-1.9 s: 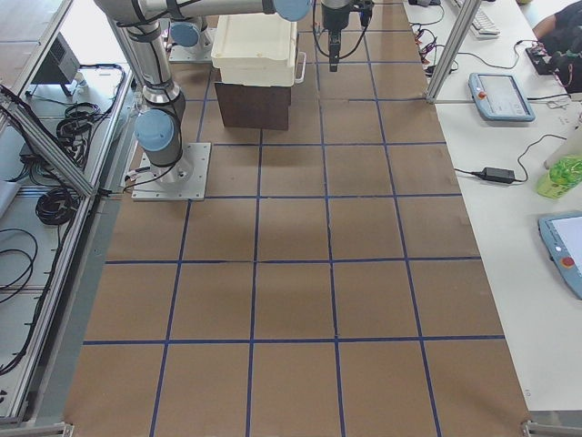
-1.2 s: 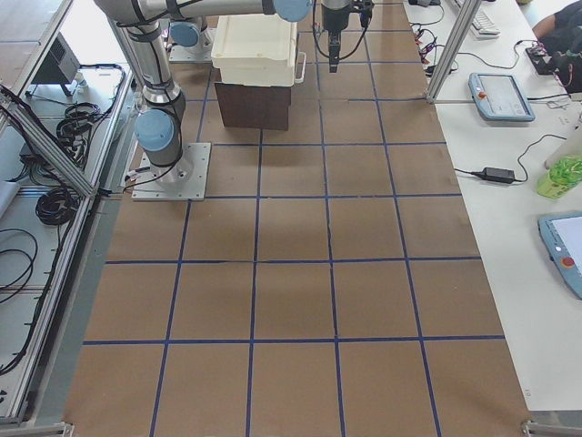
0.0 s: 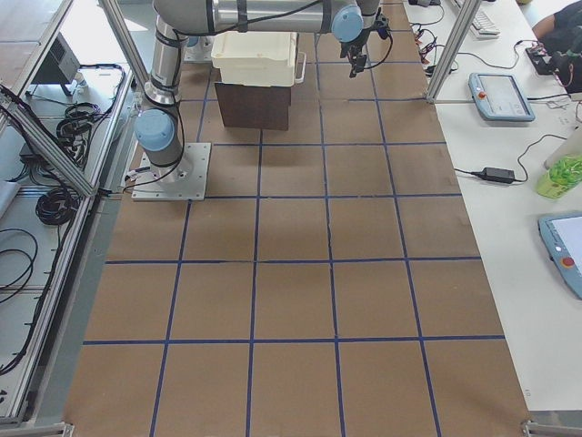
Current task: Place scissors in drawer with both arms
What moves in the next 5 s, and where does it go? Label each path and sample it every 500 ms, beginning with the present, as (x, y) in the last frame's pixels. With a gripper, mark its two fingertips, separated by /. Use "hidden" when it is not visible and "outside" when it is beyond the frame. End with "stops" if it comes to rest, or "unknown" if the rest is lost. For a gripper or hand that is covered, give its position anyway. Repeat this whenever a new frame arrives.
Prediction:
robot's left gripper: outside outside outside outside outside/(299, 5) (310, 4)/(297, 10) (312, 9)/(298, 14) (314, 12)/(299, 16) (322, 17)/(305, 20) (326, 26)/(309, 27) (327, 30)/(310, 30)
robot's right gripper: (342, 59)/(352, 77) (334, 53)/(349, 70) (315, 58)/(331, 75) (305, 60)/(323, 75) (304, 67)/(323, 79) (301, 70)/(320, 82) (299, 72)/(318, 84) (299, 73)/(317, 85) (297, 75)/(316, 87) (299, 75)/(318, 86) (304, 73)/(323, 84)

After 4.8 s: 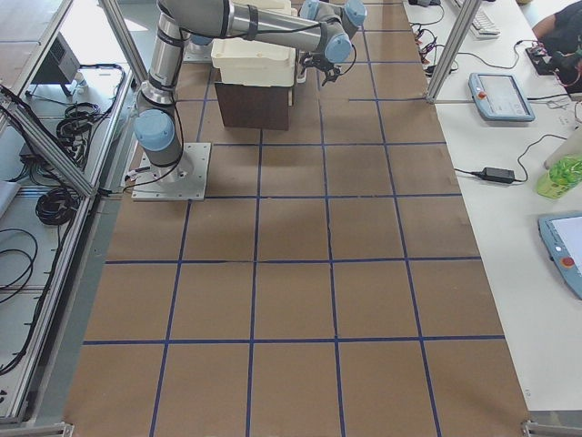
wooden drawer with white handle: (274, 75) (277, 74) (280, 74) (284, 74) (287, 74) (289, 74) (292, 74) (295, 74) (298, 74) (300, 74) (303, 74)
robot's left gripper: (327, 28)/(310, 28) (327, 33)/(311, 33) (325, 34)/(311, 34) (323, 34)/(313, 34) (323, 32)/(317, 32) (324, 29)/(318, 30) (324, 29)/(318, 29) (325, 26)/(319, 26) (326, 24)/(320, 25) (327, 21)/(321, 22) (326, 17)/(320, 17)
robot's right gripper: (302, 74)/(321, 85) (307, 74)/(326, 84) (311, 74)/(330, 84) (314, 75)/(333, 85) (316, 74)/(335, 84) (318, 74)/(337, 84) (322, 74)/(341, 84) (325, 74)/(344, 83) (327, 73)/(347, 83) stops

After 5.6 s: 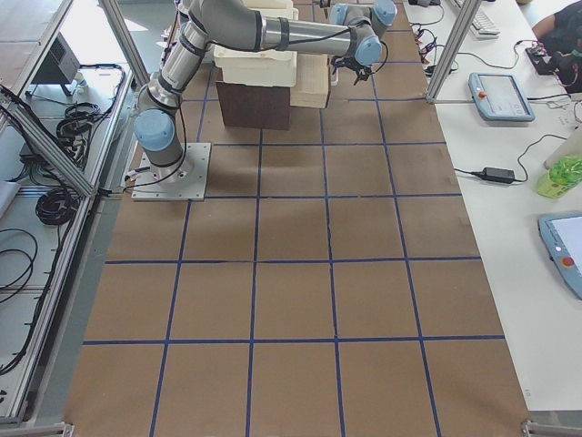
scissors: (325, 9) (325, 8) (326, 8) (327, 7) (328, 10) (330, 24) (331, 38) (332, 50) (326, 56) (321, 63) (318, 70)
robot's left gripper: (327, 9)/(320, 10) (327, 6)/(320, 7) (327, 6)/(320, 7) (328, 5)/(321, 5) (328, 5)/(321, 6) (328, 6)/(321, 7) (327, 11)/(320, 12) (324, 23)/(317, 25) (324, 40)/(317, 42) (322, 53)/(315, 54) (323, 57)/(311, 58)
robot's right gripper: (334, 74)/(353, 84) (335, 74)/(355, 84) (338, 75)/(357, 84) (339, 75)/(358, 85) (340, 68)/(359, 78) (341, 61)/(361, 71) (342, 50)/(363, 62) (337, 56)/(358, 72) (324, 55)/(343, 74) (313, 63)/(327, 82) (311, 65)/(315, 85)

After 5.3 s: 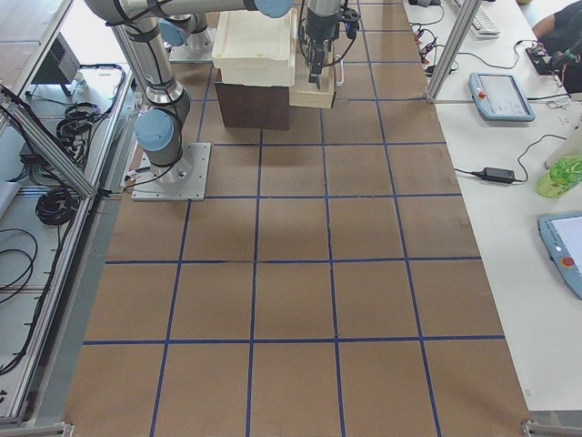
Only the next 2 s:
robot's left gripper: (328, 51)/(308, 54) (332, 27)/(314, 31) outside outside outside

